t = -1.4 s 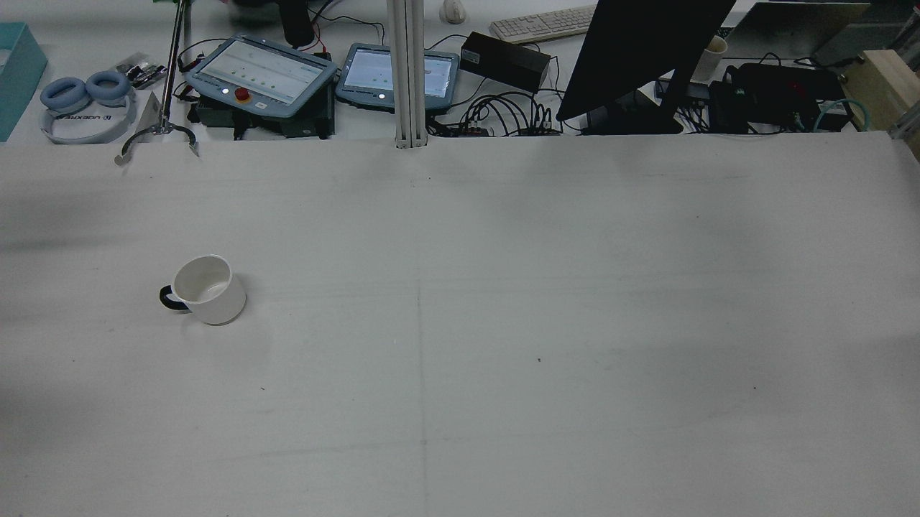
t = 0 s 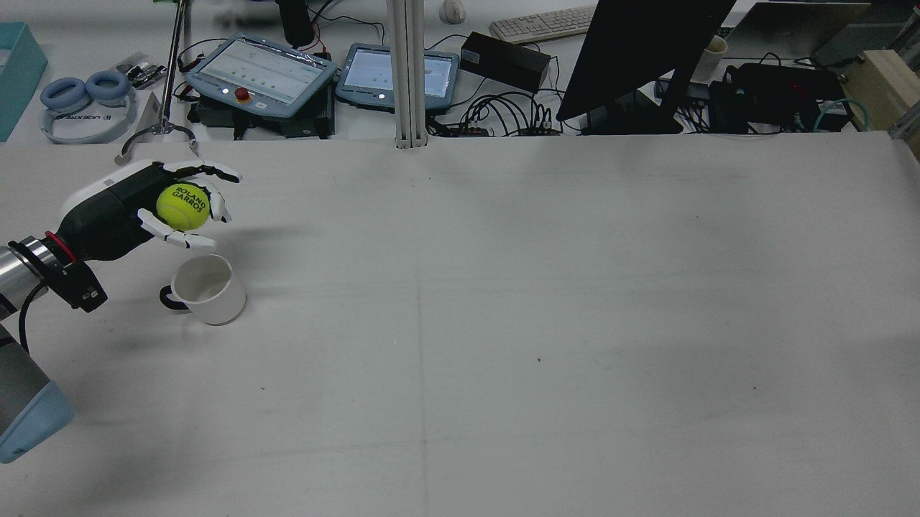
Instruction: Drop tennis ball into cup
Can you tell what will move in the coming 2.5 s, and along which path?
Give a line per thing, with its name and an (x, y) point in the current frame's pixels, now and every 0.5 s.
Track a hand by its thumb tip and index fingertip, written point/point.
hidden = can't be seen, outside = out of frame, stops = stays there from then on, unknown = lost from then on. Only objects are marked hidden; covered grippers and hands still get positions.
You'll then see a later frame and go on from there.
yellow tennis ball: (183, 207) (189, 230) (198, 250) (206, 283) stops
robot hand: (214, 244)/(240, 180) (220, 253)/(247, 191) (219, 248)/(248, 193) (198, 223)/(228, 170) (74, 108)/(102, 55) outside

